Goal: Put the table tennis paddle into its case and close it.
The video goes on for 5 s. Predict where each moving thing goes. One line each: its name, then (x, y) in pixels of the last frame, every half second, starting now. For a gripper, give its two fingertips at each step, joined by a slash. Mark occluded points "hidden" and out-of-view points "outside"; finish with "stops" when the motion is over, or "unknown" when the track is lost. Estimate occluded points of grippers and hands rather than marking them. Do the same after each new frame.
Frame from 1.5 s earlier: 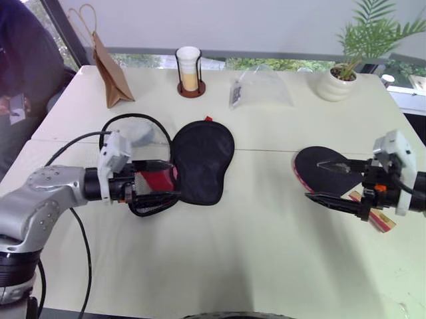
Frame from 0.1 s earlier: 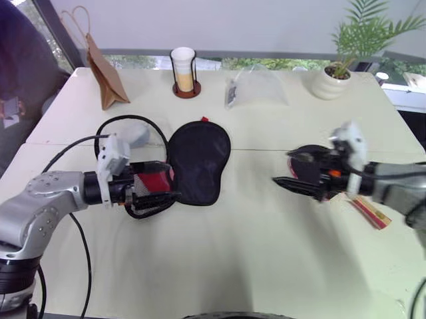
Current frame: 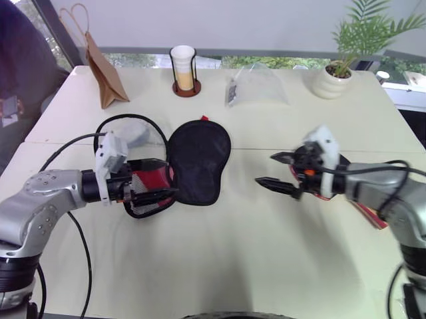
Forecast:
black and red table tennis paddle: (336, 179) (336, 179) (336, 179) (336, 179) (336, 179) (336, 179) (336, 179) (335, 177) (320, 168) (263, 159) (252, 165)
black and red zippered paddle case: (166, 161) (163, 162) (160, 162) (186, 176) (220, 193) (227, 191) stops
blue-grey plush zipper charm: (134, 135) (130, 135) (127, 136) (147, 147) (170, 161) (178, 163) stops
left gripper: (179, 191)/(169, 163) (171, 193)/(161, 164) (164, 196)/(153, 165) (167, 194)/(156, 164) (172, 192)/(160, 163) (176, 192)/(164, 163) (181, 185)/(171, 158) (184, 194)/(177, 163) (185, 203)/(180, 171) (189, 199)/(183, 168) (189, 201)/(182, 170)
right gripper: (255, 180)/(270, 157) (229, 180)/(241, 163) (204, 180)/(212, 169) (234, 187)/(237, 183) (272, 194)/(274, 190) (280, 191)/(286, 174) (352, 206)/(371, 187) (360, 212)/(374, 200) (345, 200)/(355, 194) (284, 193)/(294, 187) (273, 194)/(284, 187)

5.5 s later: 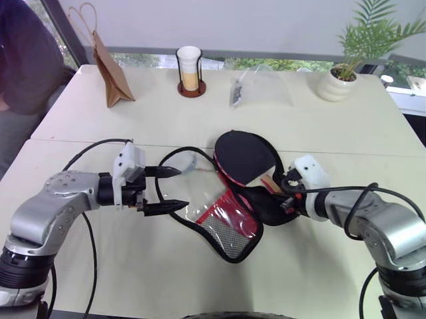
black and red table tennis paddle: (251, 166) (254, 167) (255, 167) (255, 167) (255, 167) (255, 167) (255, 167) (255, 167) (255, 167) (259, 183) (260, 196)
black and red zippered paddle case: (227, 191) (227, 191) (227, 191) (230, 190) (245, 184) (260, 178) (258, 178) (258, 179) (258, 179) (261, 195) (262, 208)
blue-grey plush zipper charm: (178, 163) (178, 163) (178, 163) (179, 163) (179, 161) (180, 160) (181, 160) (183, 159) (184, 159) (191, 160) (198, 161)
left gripper: (189, 203)/(182, 172) (186, 206)/(179, 175) (170, 219)/(166, 186) (164, 216)/(159, 186) (211, 192)/(205, 165) (258, 169)/(252, 144) (247, 171)/(238, 146) (229, 173)/(219, 145) (211, 174)/(201, 144) stops
right gripper: (272, 195)/(282, 188) (275, 192)/(287, 181) (273, 175)/(291, 156) (286, 168)/(303, 146) (313, 157)/(335, 136) (341, 147)/(367, 127) (319, 165)/(338, 150) (299, 177)/(311, 168) (280, 189)/(284, 185) (280, 214)/(283, 211) (281, 233)/(285, 229)

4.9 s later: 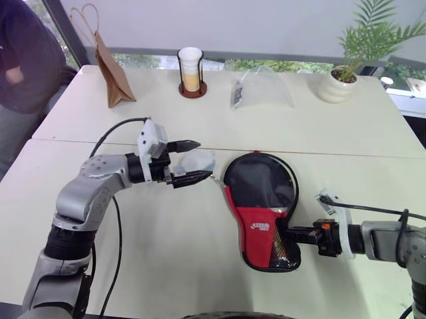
blue-grey plush zipper charm: (198, 161) (198, 161) (198, 161) (198, 161) (199, 161) (208, 152) (250, 128) (293, 133) (296, 150) (308, 154) (308, 154)
left gripper: (213, 173)/(201, 144) (213, 176)/(203, 146) (202, 178)/(194, 147) (192, 179)/(185, 149) (203, 176)/(197, 149) (212, 159)/(208, 148) (251, 134)/(250, 126) (296, 139)/(293, 130) (300, 151)/(291, 139) (260, 162)/(254, 137) (249, 196)/(248, 170)
right gripper: (281, 234)/(284, 230) (280, 221)/(290, 214) (273, 186)/(290, 164) (241, 201)/(250, 176) (242, 201)/(251, 176) (245, 204)/(257, 179) (246, 205)/(259, 181) (244, 207)/(257, 182) (244, 206)/(258, 181) (255, 190)/(270, 167) (288, 144)/(310, 123)

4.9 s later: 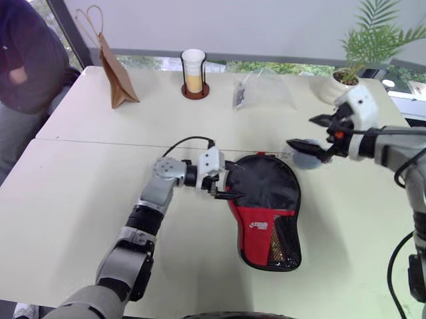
black and red table tennis paddle: (265, 196) (264, 196) (266, 197) (269, 198) (270, 199) (271, 200) (273, 205) (270, 205) (262, 201) (260, 200) (264, 201)
black and red zippered paddle case: (266, 209) (264, 209) (267, 210) (269, 211) (270, 211) (270, 212) (270, 217) (267, 217) (262, 213) (262, 212) (265, 213)
blue-grey plush zipper charm: (308, 154) (308, 154) (320, 168) (333, 182) (341, 205) (344, 237) (346, 246) (328, 232) (305, 208) (304, 209) (318, 241)
left gripper: (245, 195)/(244, 168) (266, 203)/(261, 177) (268, 203)/(263, 178) (270, 204)/(265, 178) (271, 204)/(266, 178) (270, 205)/(266, 179) (268, 207)/(265, 180) (264, 206)/(261, 179) (262, 207)/(259, 180) (268, 209)/(265, 183) (272, 209)/(270, 183)
right gripper: (286, 142)/(308, 120) (298, 154)/(319, 138) (311, 167)/(327, 156) (325, 180)/(335, 174) (334, 204)/(340, 200) (335, 235)/(342, 231) (337, 247)/(343, 242) (322, 233)/(328, 228) (302, 208)/(307, 204) (302, 210)/(307, 205) (313, 242)/(319, 237)

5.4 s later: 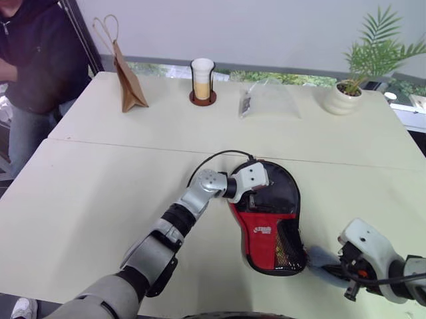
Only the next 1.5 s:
blue-grey plush zipper charm: (329, 266) (330, 253) (328, 230) (328, 221)
right gripper: (322, 267)/(328, 262) (321, 255)/(330, 244) (319, 235)/(330, 216) (315, 229)/(329, 199)

